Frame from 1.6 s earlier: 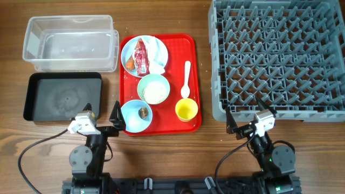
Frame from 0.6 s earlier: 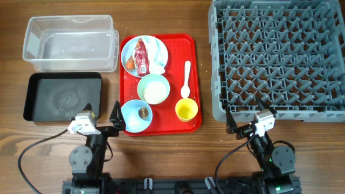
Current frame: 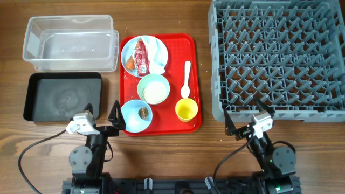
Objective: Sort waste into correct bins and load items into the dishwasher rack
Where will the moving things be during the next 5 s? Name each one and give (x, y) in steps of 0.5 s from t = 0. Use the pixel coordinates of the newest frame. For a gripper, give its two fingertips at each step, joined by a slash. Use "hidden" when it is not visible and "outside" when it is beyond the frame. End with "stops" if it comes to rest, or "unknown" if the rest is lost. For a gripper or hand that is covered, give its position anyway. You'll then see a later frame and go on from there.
red snack wrapper: (141, 58) (141, 58) (141, 58) (141, 58) (142, 59) hidden hidden hidden (69, 54) stops
crumpled white napkin: (155, 57) (155, 57) (155, 57) (156, 57) (158, 52) (146, 24) (86, 10) hidden (75, 45) stops
robot's left gripper: (91, 104)/(116, 101) (89, 83)/(116, 81) (127, 47)/(147, 42) (139, 58)/(161, 53) (150, 60)/(151, 60) (143, 35)/(143, 35) (72, 27)/(72, 27) (68, 46)/(74, 32) (66, 38)/(84, 20) (125, 41)/(148, 44) (134, 59)/(143, 61)
robot's right gripper: (225, 108)/(253, 96) (222, 90)/(252, 72) (212, 61)/(238, 50) (212, 63)/(237, 53) stops

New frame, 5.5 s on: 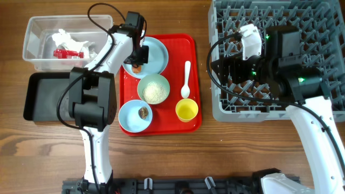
carrot: (137, 56) (88, 59) (71, 93) (69, 102) stops
green bowl: (154, 89) (154, 91) (154, 91) (154, 91) (154, 91) (154, 90) (152, 88) (126, 86) (94, 85) (68, 83) (63, 77)
white rice: (155, 93) (155, 94) (155, 95) (155, 95) (155, 95) (155, 95) (153, 93) (125, 92) (91, 92) (65, 92) (67, 93)
robot's left gripper: (136, 61)/(140, 62) (106, 46)/(112, 45) (62, 102)/(63, 98) (73, 102)/(81, 79) (154, 77)/(177, 84) (167, 91)/(171, 92) (167, 91)/(167, 91) (168, 90)/(168, 90) (119, 81)/(119, 81) (67, 74)/(67, 74) (54, 69)/(54, 69)

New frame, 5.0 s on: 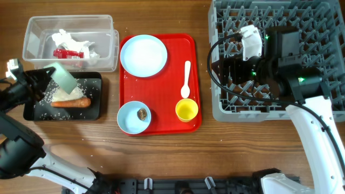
green bowl: (63, 77) (63, 77) (93, 81) (122, 85) (146, 88) (146, 89) (149, 89) stops
light blue bowl: (134, 117) (134, 117) (134, 117) (134, 117) (134, 117) (134, 118) (123, 113) (77, 89) (71, 75) (82, 69) (113, 95)
brown food scrap: (142, 114) (142, 114) (142, 114) (142, 114) (142, 114) hidden hidden (76, 94) (72, 92) stops
robot's left gripper: (54, 69)/(54, 69) (52, 67)/(52, 67) (76, 57)/(76, 57) (164, 58)/(164, 58) (149, 94)/(162, 96) (148, 122)/(158, 122) (149, 110)/(150, 110) (79, 76)/(79, 76) (66, 66)/(66, 66) (81, 56)/(81, 56) (135, 99)/(135, 99)

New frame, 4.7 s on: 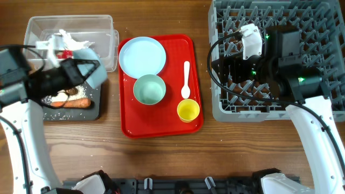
light blue bowl: (91, 67) (127, 113) hidden (136, 119) stops
yellow cup: (188, 110) (188, 110) (188, 110) (188, 110) (187, 106) (162, 65) (158, 54) (178, 46) (197, 37) (255, 66) (258, 91)
robot's left gripper: (98, 63)/(98, 63) (144, 110)/(144, 110) (144, 120)/(152, 121) (163, 90)/(182, 96) (178, 102)/(178, 102) (154, 69)/(154, 69) (152, 55)/(152, 55) (152, 54)/(152, 54) (152, 54)/(153, 53) (127, 67)/(145, 58) (121, 72)/(145, 66)
robot's right gripper: (212, 64)/(238, 56) (213, 65)/(238, 56) (213, 65)/(238, 56) (213, 64)/(238, 56) (213, 64)/(238, 56) (204, 59)/(227, 49) (181, 61)/(187, 44) (161, 64)/(164, 51) (185, 47)/(189, 39) (262, 68)/(280, 72) (248, 89)/(267, 91)

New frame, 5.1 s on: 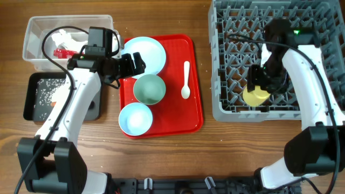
yellow cup: (256, 95) (251, 102) stops
white spoon: (186, 80) (186, 80) (186, 80) (186, 80) (187, 80) (189, 79) (239, 67) (222, 84) (222, 84) (222, 84) hidden
robot's left gripper: (121, 72)/(144, 66) (120, 73)/(144, 66) (106, 75)/(129, 66) (95, 78)/(117, 66) stops
robot's right gripper: (250, 91)/(268, 93) (241, 88)/(267, 93) (190, 54)/(211, 53) (182, 73)/(193, 72) (185, 79)/(187, 79) (187, 75)/(190, 75) (236, 62)/(240, 62) (221, 76)/(239, 76) (202, 44)/(224, 43) (162, 50)/(177, 49) (162, 63)/(176, 60)

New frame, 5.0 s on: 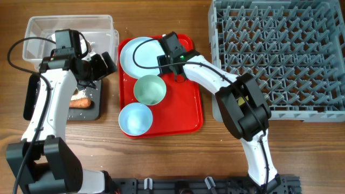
light blue plate: (143, 58) (161, 60) (167, 61) (202, 48) (236, 34) (265, 24) (266, 32) (268, 40) (274, 45) (277, 45) (278, 45)
green bowl: (150, 90) (155, 93) (157, 94) (164, 101) (171, 109) (176, 115) (176, 115) (176, 115) (176, 115) (179, 105) (183, 87)
robot's right gripper: (162, 63)/(176, 60) (181, 70)/(193, 69) (186, 71)/(196, 71) (191, 68)/(191, 68) (228, 11)/(229, 11) (324, 16)/(325, 16) (318, 19)/(318, 19) (286, 26)/(316, 20) (261, 13)/(297, 9) (182, 81)/(197, 74) (191, 115)/(195, 113)

